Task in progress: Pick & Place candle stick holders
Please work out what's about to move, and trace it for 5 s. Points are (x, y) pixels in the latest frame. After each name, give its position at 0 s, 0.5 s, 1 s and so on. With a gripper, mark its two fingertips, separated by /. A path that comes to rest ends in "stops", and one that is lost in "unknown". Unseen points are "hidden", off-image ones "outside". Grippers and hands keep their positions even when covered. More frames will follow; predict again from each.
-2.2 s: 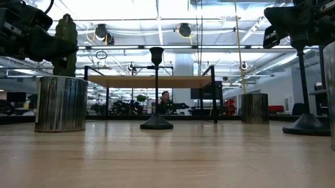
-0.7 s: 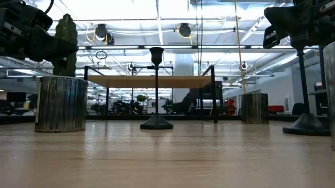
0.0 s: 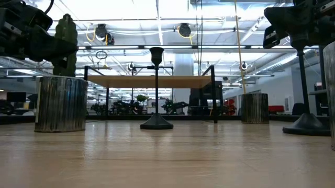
robot's left gripper: (78, 47)/(75, 46) (78, 47)/(75, 46) (78, 47)/(75, 46) (78, 47)/(75, 46) (78, 45)/(76, 44) (76, 45)/(74, 43) (83, 35)/(81, 32) (84, 25)/(82, 23) (97, 24)/(94, 17) (116, 30)/(115, 23) (131, 36)/(132, 31)
robot's right gripper: (264, 16)/(264, 16) (264, 16)/(264, 16) (264, 16)/(264, 16) (264, 16)/(264, 16) (264, 16)/(264, 16) (265, 7)/(265, 7) (254, 14)/(254, 14) (250, 17)/(249, 20) (236, 19)/(235, 25) (235, 13)/(234, 20) (218, 15)/(219, 21)

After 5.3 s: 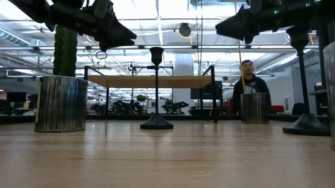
black candlestick holder: (157, 88) (157, 88) (157, 88) (157, 88) (157, 88) (157, 88) (157, 88) (157, 88) (154, 81) (140, 45) (129, 20)
robot's left gripper: (136, 42)/(137, 36) (136, 47)/(137, 42) (132, 43)/(132, 38) (126, 49)/(123, 44) (124, 47)/(118, 41) (135, 46)/(128, 39) (149, 65)/(147, 60) (163, 82)/(166, 78) (168, 75)/(168, 75) (156, 13)/(156, 12) (132, 12)/(132, 11)
robot's right gripper: (216, 27)/(217, 32) (214, 27)/(215, 33) (211, 29)/(213, 36) (212, 31)/(213, 38) (212, 31)/(213, 38) (215, 26)/(213, 36) (224, 24)/(218, 35) (224, 24)/(218, 35) (224, 23)/(218, 34) (220, 25)/(216, 35) (219, 22)/(215, 32)

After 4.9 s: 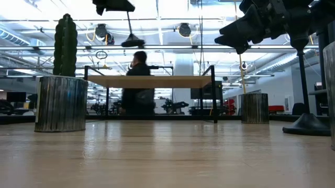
black candlestick holder: (130, 17) (124, 30) (121, 37) (120, 38) (119, 40) (118, 44) (116, 51) (114, 55) (113, 55) (112, 56) (113, 58)
robot's left gripper: (134, 8)/(134, 8) (130, 28)/(130, 28) (126, 33)/(126, 32) (122, 39)/(123, 39) (122, 38)/(122, 37) (123, 45)/(123, 45) (123, 53)/(123, 53) (122, 56)/(122, 56) (123, 54)/(124, 54) (118, 55)/(118, 55) (121, 64)/(122, 64)
robot's right gripper: (219, 22)/(215, 33) (219, 22)/(215, 33) (216, 27)/(214, 36) stops

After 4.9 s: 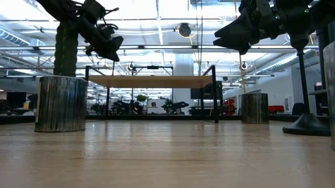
black candlestick holder: (114, 58) (111, 59) (112, 56) (116, 55) (120, 55) (120, 55) (120, 55) (118, 55) (116, 58) (116, 59) (116, 61)
robot's left gripper: (120, 62)/(121, 62) (118, 63)/(122, 63) (115, 50)/(119, 49) (114, 35)/(118, 33) (112, 38)/(117, 38) (113, 61)/(117, 61) (122, 67)/(125, 67) (121, 64)/(121, 64) (119, 70)/(119, 69) (118, 72)/(121, 71) (111, 65)/(117, 63)
robot's right gripper: (215, 28)/(214, 37) (215, 28)/(214, 37) (215, 28)/(214, 38) (217, 22)/(214, 34) (218, 11)/(214, 25) (221, 10)/(215, 24) (221, 10)/(215, 24) (222, 11)/(216, 24) (221, 13)/(216, 26) outside/(220, 9) outside/(239, 0)

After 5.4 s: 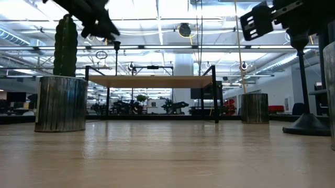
black candlestick holder: (306, 81) (306, 81) (303, 81) (269, 69) (228, 54) (193, 47) (192, 60) stops
robot's left gripper: (117, 38)/(120, 34) (120, 19)/(120, 12) (120, 17)/(120, 10) (120, 17)/(120, 10) (120, 17)/(120, 10) (119, 9)/(114, 1) (92, 43)/(81, 37) (49, 68)/(31, 62) (6, 62)/outside outside outside
robot's right gripper: outside (300, 11)/(270, 29) (300, 37)/(279, 47) (260, 32)/(258, 33) outside (189, 44)/(190, 44) (190, 56)/(191, 56) (188, 55)/(192, 57) (193, 44)/(199, 47) (194, 33)/(200, 38) (193, 29)/(198, 34)

